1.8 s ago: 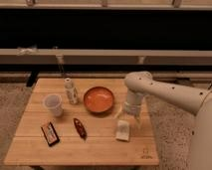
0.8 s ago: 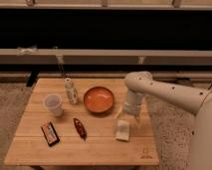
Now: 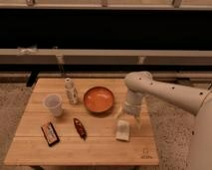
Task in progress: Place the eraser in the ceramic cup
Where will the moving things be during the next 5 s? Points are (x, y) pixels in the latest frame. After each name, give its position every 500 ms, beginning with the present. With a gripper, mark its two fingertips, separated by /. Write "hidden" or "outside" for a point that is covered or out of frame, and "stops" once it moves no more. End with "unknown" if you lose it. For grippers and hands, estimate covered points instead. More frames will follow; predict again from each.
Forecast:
white eraser: (123, 131) (123, 131) (123, 131) (123, 131) (124, 132) (125, 132) (121, 127) (116, 121) (103, 118) (90, 115) (89, 116)
robot's right gripper: (137, 128)/(114, 124) (137, 128)/(114, 124) (134, 127)/(111, 125) (132, 127)/(110, 125) (132, 128)/(112, 126) (127, 129)/(118, 128) (124, 126)/(122, 126) (115, 119)/(114, 119) (100, 116)/(98, 117) (87, 114)/(86, 115) (85, 114)/(84, 114)

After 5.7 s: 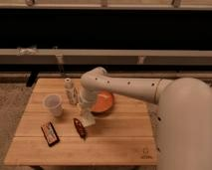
white eraser: (86, 117) (83, 115) (80, 107) (76, 100) (74, 96) (74, 96) (74, 96) (74, 96) (74, 96) (71, 96) (59, 96)
robot's right gripper: (83, 116)/(82, 116) (78, 115)/(77, 115) (75, 105)/(73, 105) (73, 99)/(72, 100) (69, 94)/(68, 95) (69, 94)/(68, 95) (70, 94)/(69, 95) (70, 94)/(69, 95) (70, 94)/(69, 95) (69, 94)/(68, 95) (56, 96)/(55, 97)

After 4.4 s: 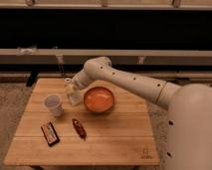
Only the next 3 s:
white eraser: (74, 97) (62, 96) (52, 96) (51, 95) (51, 96) (50, 97) (52, 102)
robot's right gripper: (69, 94)/(68, 95) (60, 95)/(59, 96) (44, 94)/(44, 95) (43, 92)/(42, 93) (44, 92)/(41, 98) (46, 89)/(38, 103) (46, 90)/(39, 104)

